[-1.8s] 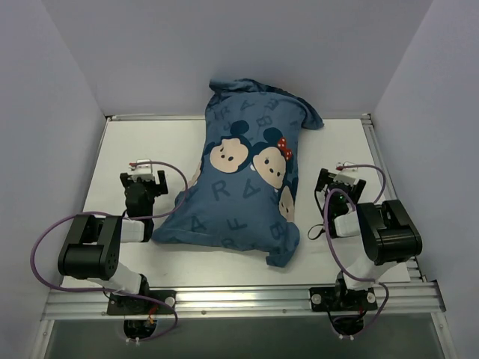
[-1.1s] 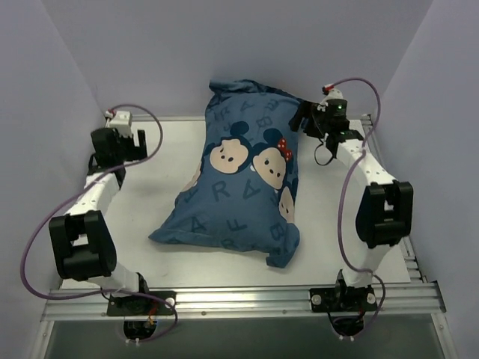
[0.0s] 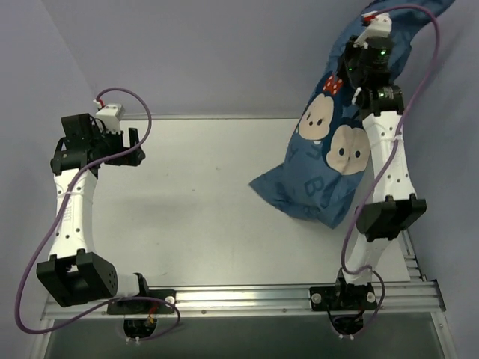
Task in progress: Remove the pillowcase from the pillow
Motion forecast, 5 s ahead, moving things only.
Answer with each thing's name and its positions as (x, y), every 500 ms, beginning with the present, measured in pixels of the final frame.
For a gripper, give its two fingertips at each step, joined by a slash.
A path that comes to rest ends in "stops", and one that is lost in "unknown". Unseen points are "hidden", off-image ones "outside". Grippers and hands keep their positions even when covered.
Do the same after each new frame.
blue cartoon-print pillowcase: (341, 129) (260, 164) (242, 164) (240, 167) (232, 166) (212, 179) (207, 178) (205, 177) (205, 177) (210, 176) (218, 175)
robot's left gripper: (120, 153)/(145, 156) (102, 154)/(127, 153) (133, 166)/(156, 173) (154, 168)/(173, 176) (177, 178)/(177, 178) (192, 205)/(192, 205) (203, 210)/(203, 210) (203, 194)/(209, 205) (201, 186)/(207, 197) (194, 174)/(203, 186) (206, 181)/(206, 181)
robot's right gripper: (336, 58)/(336, 58) (215, 198)/(215, 198) (230, 201)/(239, 184) (282, 154)/(305, 152) (283, 156)/(284, 156) (240, 128)/(240, 128) (236, 125)/(257, 123) (246, 178)/(268, 173) (251, 200)/(268, 196) (276, 190)/(276, 190) (277, 180)/(280, 180)

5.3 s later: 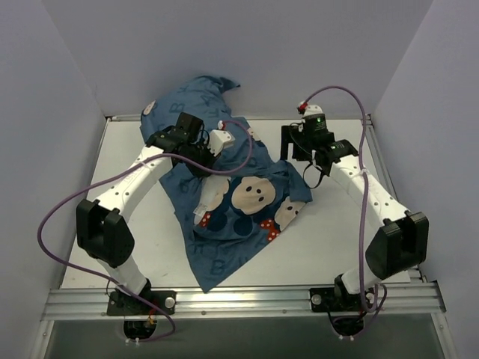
blue cartoon-print pillowcase: (222, 174) (221, 174) (220, 174) (216, 172) (214, 171) (213, 170) (211, 169) (206, 169) (196, 169) (191, 164) (191, 160)
white pillow: (211, 151) (210, 151) (210, 151) (211, 151) (210, 151) (208, 151) (204, 151) (197, 153) (192, 152) (193, 146) (192, 143)
robot's left gripper: (210, 174)/(210, 174) (216, 171)/(216, 171) (215, 171)/(215, 171) (207, 168)/(207, 168) (212, 158)/(222, 178) (262, 178)/(264, 198) (253, 179)/(253, 180) (237, 184)/(237, 184) (234, 171)/(234, 172) (228, 133)/(228, 134) (225, 118)/(226, 118)
robot's right gripper: (280, 152)/(302, 151) (237, 174)/(259, 173) (234, 179)/(246, 179) (283, 191)/(287, 193) (278, 192)/(278, 192) (278, 189)/(278, 189) (280, 186)/(280, 186) (295, 170)/(295, 170) (283, 174)/(283, 174) (268, 153)/(287, 153) (222, 171)/(227, 169)

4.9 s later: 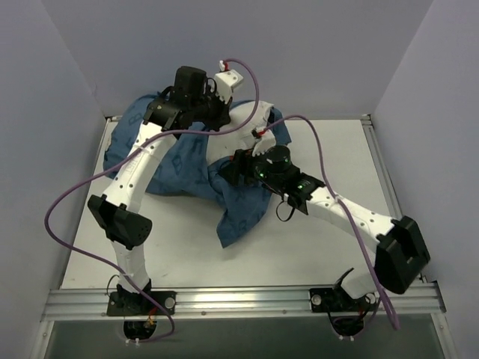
blue cartoon-print pillowcase: (192, 162) (184, 151) (173, 131) (175, 132) (172, 133) (164, 138) (156, 146) (160, 154) (171, 162) stops
white pillow: (194, 144) (185, 133) (173, 116) (175, 117) (174, 118) (167, 123) (162, 134) (166, 146) (179, 154) stops
robot's left gripper: (229, 119)/(229, 119) (212, 112)/(212, 112) (179, 73)/(179, 73) (181, 73)/(181, 74) (181, 73)/(181, 74) (173, 75)/(173, 75) (170, 85)/(170, 85) (210, 109)/(210, 109) (227, 114)/(228, 114) stops
robot's right gripper: (220, 171)/(233, 167) (229, 170)/(231, 170) (233, 209)/(239, 207) (203, 181)/(224, 171) (202, 175)/(202, 175) (228, 184)/(228, 184) (230, 195)/(230, 195) (233, 193)/(249, 187) (226, 162)/(248, 156) (225, 157)/(241, 156) (216, 156)/(234, 156)

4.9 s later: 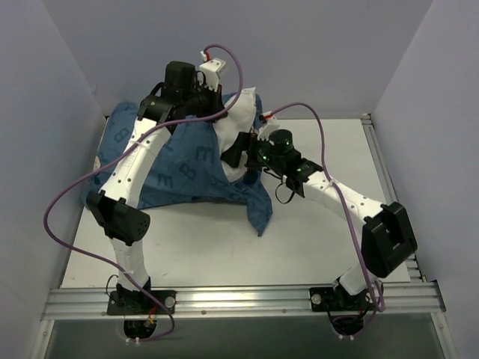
blue cartoon-print pillowcase: (174, 161) (172, 159) (169, 160) (168, 159) (175, 166) (179, 175) (176, 183) (171, 184) (167, 185) (172, 199) (177, 206)
white pillow: (181, 153) (180, 151) (177, 155) (176, 155) (190, 160) (209, 163) (210, 182) (212, 190) (212, 194) stops
robot's left gripper: (228, 113)/(228, 113) (225, 113)/(236, 119) (211, 147)/(225, 165) (215, 154)/(217, 157) (212, 154)/(213, 155) (188, 154)/(188, 154) (177, 163)/(183, 169) (231, 136)/(241, 153) (255, 152)/(255, 153) (218, 145)/(218, 145) (195, 124)/(212, 138)
robot's right gripper: (220, 155)/(239, 155) (222, 158)/(223, 158) (226, 170)/(227, 170) (227, 172)/(227, 172) (245, 165)/(246, 165) (263, 160)/(264, 160) (261, 196)/(261, 196) (260, 224)/(261, 224) (259, 226)/(260, 226) (274, 209)/(275, 209) (282, 210)/(283, 210)

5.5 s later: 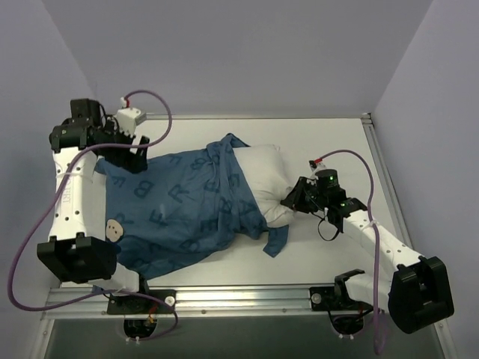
blue cartoon-print pillowcase: (180, 207) (187, 197) (200, 170) (203, 164) (207, 163) (211, 164) (205, 174) (164, 199) (126, 220) (126, 223) (120, 217)
white pillow: (216, 196) (219, 189) (233, 171) (237, 167) (239, 163) (245, 162) (259, 165) (217, 195) (169, 224) (168, 226) (158, 223)
robot's left gripper: (127, 157)/(148, 168) (149, 194)/(149, 194) (153, 134)/(172, 145) (124, 187)/(145, 197) (123, 187)/(143, 197) (118, 195)/(118, 195) (83, 180)/(83, 180) (35, 187)/(35, 187) (46, 171)/(46, 171) (65, 166)/(65, 166) (68, 166)/(68, 166)
robot's right gripper: (282, 202)/(283, 203) (280, 201)/(281, 201) (279, 197)/(280, 197) (280, 194)/(281, 195) (290, 187)/(291, 187) (310, 176)/(311, 176) (344, 161)/(344, 161) (411, 126)/(411, 126) (328, 128)/(329, 129) (217, 201)/(236, 191) (196, 228)/(210, 218)

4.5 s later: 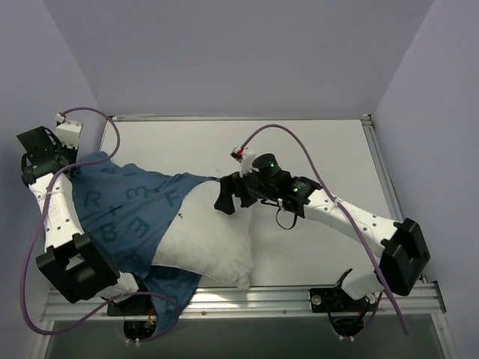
blue cartoon-print pillowcase: (127, 223) (120, 216) (158, 213) (208, 186) (211, 191) (202, 194) (196, 190) (188, 183) (180, 183) (180, 188) (180, 191)
white pillow: (168, 227) (157, 223) (207, 208) (256, 186) (255, 187) (244, 191) (243, 190) (243, 187) (238, 186) stops
robot's left gripper: (66, 166)/(66, 166) (68, 167)/(68, 167) (68, 166)/(68, 166) (83, 171)/(83, 171) (126, 148)/(146, 163) (227, 138)/(239, 159) (243, 153)/(243, 153) (208, 131)/(208, 131) (186, 138)/(186, 138) (189, 144)/(189, 144) (190, 143)/(190, 143)
robot's right gripper: (214, 205)/(233, 194) (199, 225)/(206, 220) (258, 182)/(260, 182) (321, 170)/(323, 170) (309, 168)/(310, 169) (293, 174)/(294, 174) (293, 176)/(294, 176) (301, 178)/(303, 179) (298, 178)/(299, 178) (263, 155)/(289, 148) (232, 209)/(252, 194)

